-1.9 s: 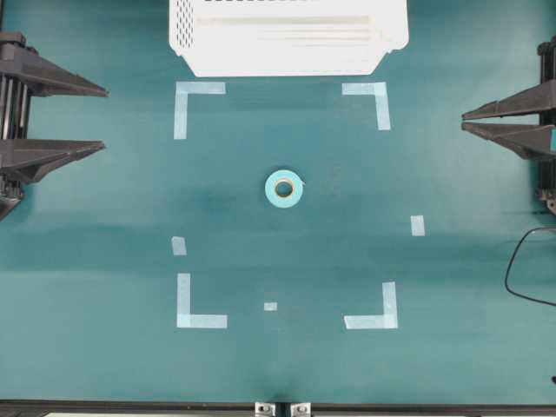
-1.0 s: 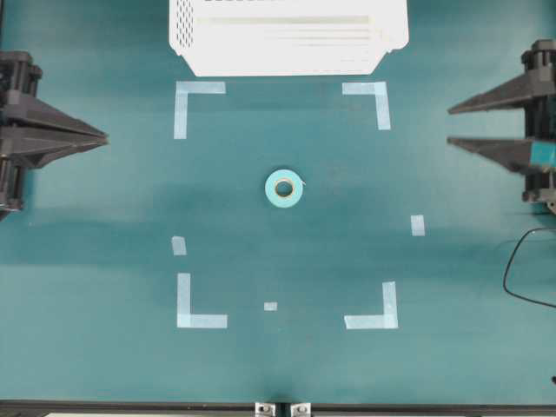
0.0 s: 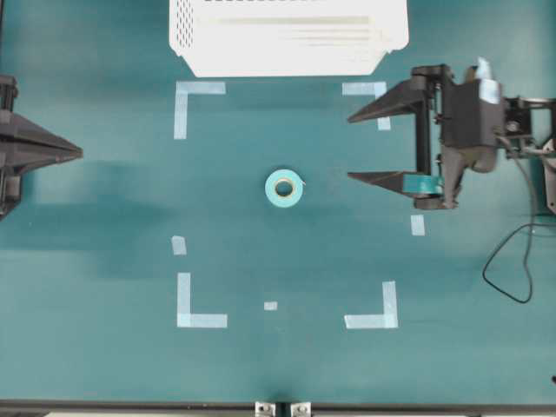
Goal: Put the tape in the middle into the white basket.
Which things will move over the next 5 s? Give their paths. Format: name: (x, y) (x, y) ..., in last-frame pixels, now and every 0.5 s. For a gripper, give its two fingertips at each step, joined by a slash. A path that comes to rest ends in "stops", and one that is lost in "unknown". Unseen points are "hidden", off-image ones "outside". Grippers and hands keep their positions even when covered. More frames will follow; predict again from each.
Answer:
robot's right gripper: (353, 181)/(353, 116) (327, 189)/(329, 128) (321, 194)/(324, 134) (305, 204)/(307, 147) (293, 209)/(296, 153) (290, 210)/(293, 156) (287, 211)/(290, 157) (284, 212)/(288, 159) (285, 213)/(288, 160) (286, 204)/(288, 168) (287, 203)/(289, 166)

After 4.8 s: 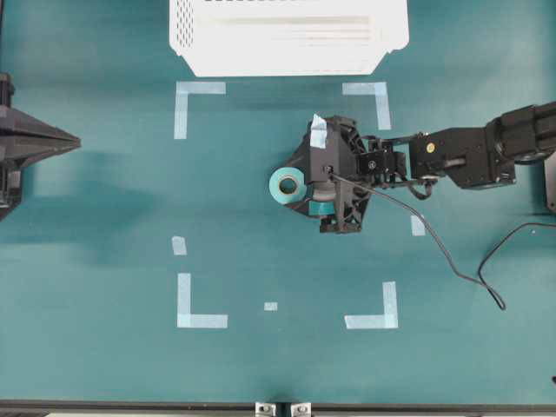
teal tape roll: (288, 186) (291, 171) (295, 157) (299, 143) (323, 47) hidden hidden hidden (335, 27) stops
robot's right gripper: (287, 204)/(289, 167) (287, 199)/(289, 160) (292, 188)/(294, 145) (296, 165)/(300, 121) (314, 66)/(328, 24) outside outside (332, 1)/outside (327, 14)/outside (311, 95)/(326, 33) (325, 180)/(325, 113)

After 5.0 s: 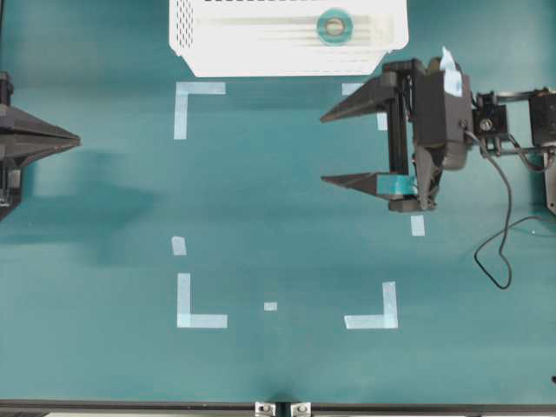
robot's right gripper: (326, 182)/(326, 116) (342, 194)/(339, 126) (381, 190)/(376, 121) (446, 184)/(439, 114) (482, 184)/(474, 115) (488, 187)/(481, 121) (488, 192)/(482, 131) (488, 197)/(483, 138) stops

